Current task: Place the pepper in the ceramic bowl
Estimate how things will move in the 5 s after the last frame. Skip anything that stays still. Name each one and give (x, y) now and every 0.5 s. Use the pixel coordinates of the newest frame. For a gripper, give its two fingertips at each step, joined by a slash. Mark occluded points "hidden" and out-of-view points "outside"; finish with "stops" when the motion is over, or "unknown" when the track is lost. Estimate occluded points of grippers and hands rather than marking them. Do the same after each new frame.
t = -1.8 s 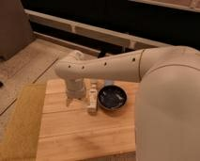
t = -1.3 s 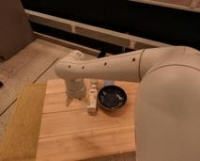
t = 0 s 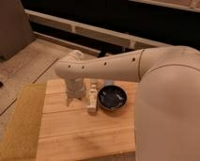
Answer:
robot's right gripper: (69, 107)/(88, 105) (71, 90)/(89, 84) (71, 80)/(87, 72) (70, 78)/(83, 68) (70, 78)/(82, 67) (73, 75)/(79, 60) (76, 73)/(78, 59) (75, 78)/(76, 66) (76, 83)/(77, 72) (78, 87)/(79, 78) (79, 87)/(79, 77)

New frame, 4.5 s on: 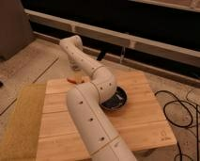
red chili pepper: (76, 81) (76, 81) (76, 81) (76, 81) (76, 81) (76, 81) (76, 81) (76, 82) (75, 82) (73, 82) (70, 80)
robot's right gripper: (78, 87)/(79, 78) (79, 87)/(79, 77) (78, 87)/(79, 77) (78, 87)/(77, 77) (73, 78)/(68, 67) (73, 84)/(70, 73) (74, 87)/(70, 76) (76, 90)/(72, 80) (75, 86)/(74, 82) (74, 84)/(74, 83) (70, 82)/(70, 81)

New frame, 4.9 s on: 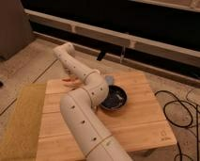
red chili pepper: (71, 80) (68, 80) (66, 80) (64, 78) (61, 79) (59, 80) hidden (88, 89) (97, 91) (106, 93) (106, 92)
robot's right gripper: (71, 82)/(71, 81) (68, 83)/(68, 82) (68, 83)/(68, 82) (65, 80)/(64, 80) (61, 82)/(61, 81) (58, 82)/(58, 81) (75, 82)/(75, 81) (86, 89)/(86, 89) (100, 96)/(100, 95) (107, 97)/(107, 96) (106, 96)/(106, 95)

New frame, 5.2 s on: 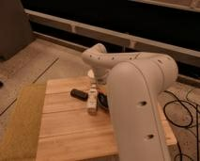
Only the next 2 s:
robot's right gripper: (106, 94)/(107, 93) (108, 95)/(108, 94) (109, 101)/(109, 99) (108, 101)/(109, 99) (107, 105)/(110, 95)

